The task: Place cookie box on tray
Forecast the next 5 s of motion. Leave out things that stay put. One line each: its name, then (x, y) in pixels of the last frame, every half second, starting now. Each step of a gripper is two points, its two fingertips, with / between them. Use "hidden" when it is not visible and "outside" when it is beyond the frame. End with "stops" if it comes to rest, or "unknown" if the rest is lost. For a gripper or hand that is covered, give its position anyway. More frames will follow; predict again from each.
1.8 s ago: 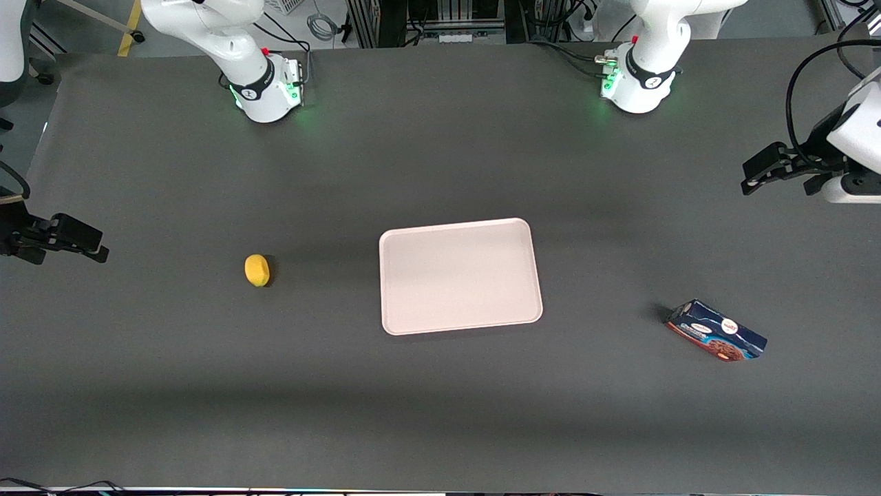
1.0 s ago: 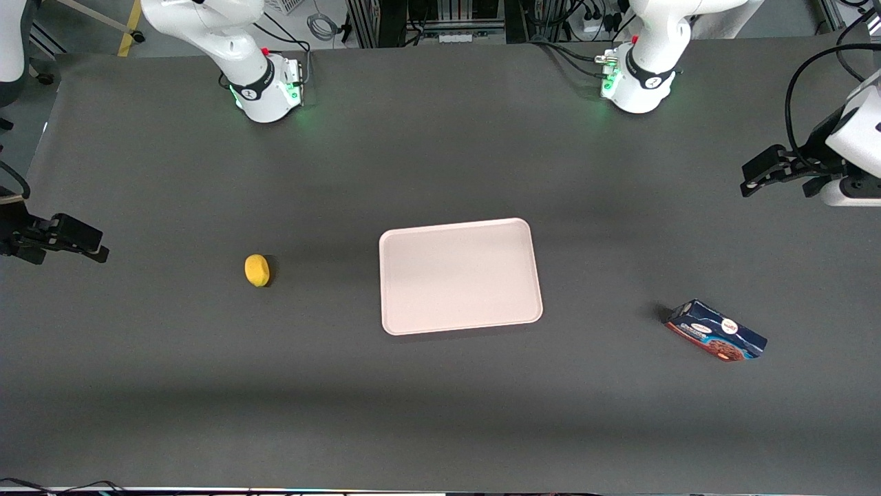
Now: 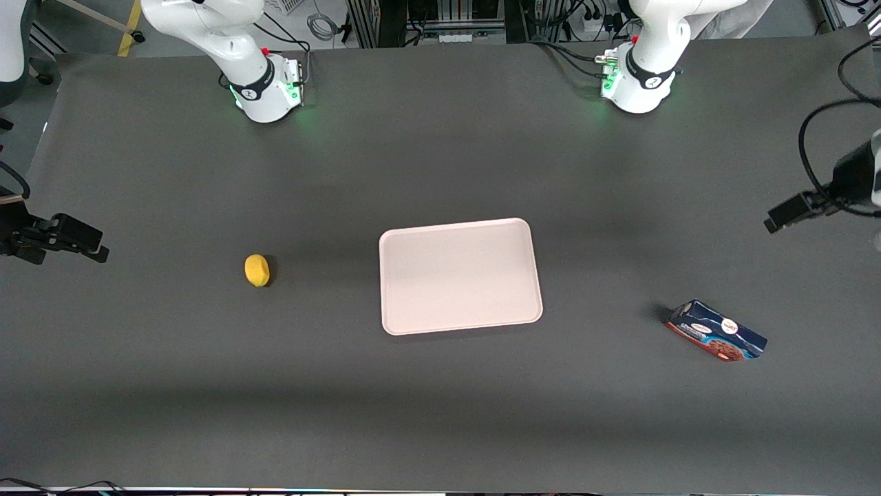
blue cookie box: (716, 331) (716, 331) (716, 331) (716, 331) (716, 331) (716, 331) (716, 331) (715, 332) (714, 335) (720, 337) (739, 324)
right gripper: (767, 227)/(771, 215) (768, 293)/(761, 285) (751, 330)/(746, 318) (737, 349)/(734, 331) (727, 354)/(729, 330) (717, 358)/(727, 327) (709, 359)/(725, 323) (705, 357)/(723, 324) (709, 349)/(721, 328) (719, 345)/(727, 331) (737, 333)/(746, 319)

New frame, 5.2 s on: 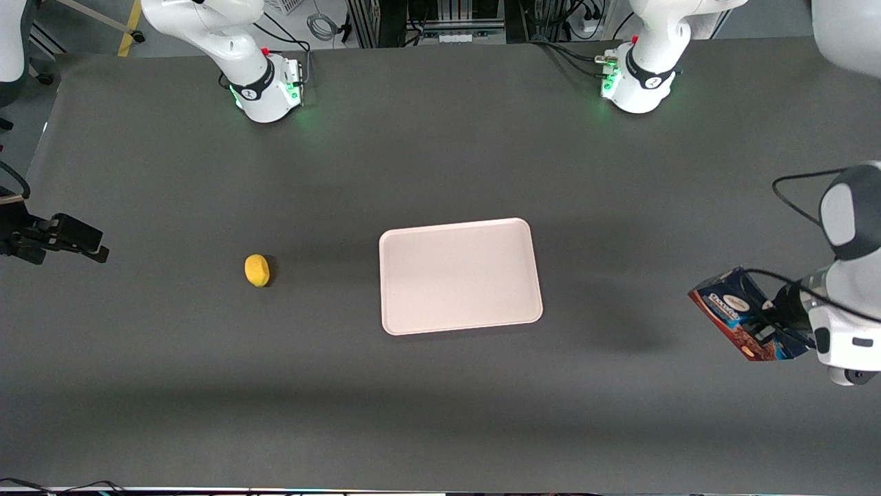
blue cookie box: (749, 316) (674, 291) (595, 262) (533, 257) (512, 260) (505, 265) stops
right gripper: (746, 325)/(756, 310) (669, 298)/(683, 288) (589, 266)/(605, 262) (524, 259)/(542, 257) (502, 261)/(521, 260) (496, 265)/(515, 263) (496, 268)/(515, 267) (497, 269)/(516, 268) (489, 270)/(524, 267) (483, 271)/(531, 267) (483, 262)/(537, 256)

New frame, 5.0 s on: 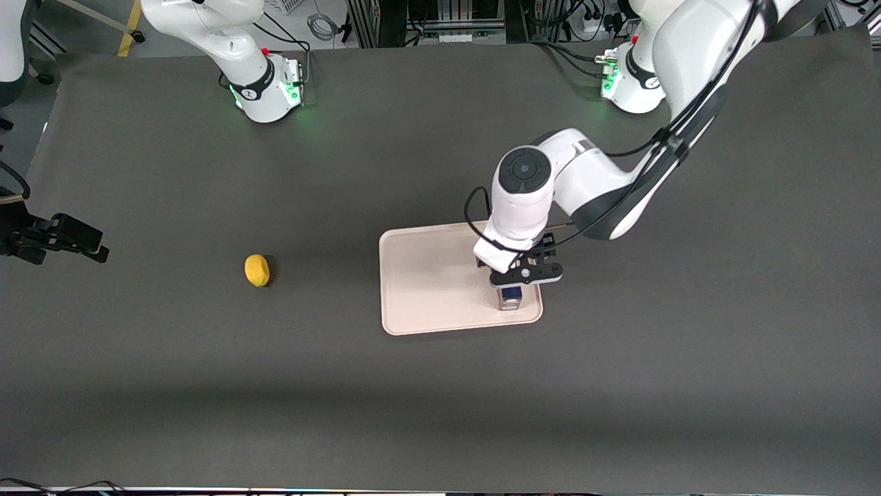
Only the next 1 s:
right gripper: (483, 262)/(537, 256) (591, 241)/(606, 226) (700, 221)/(698, 200)

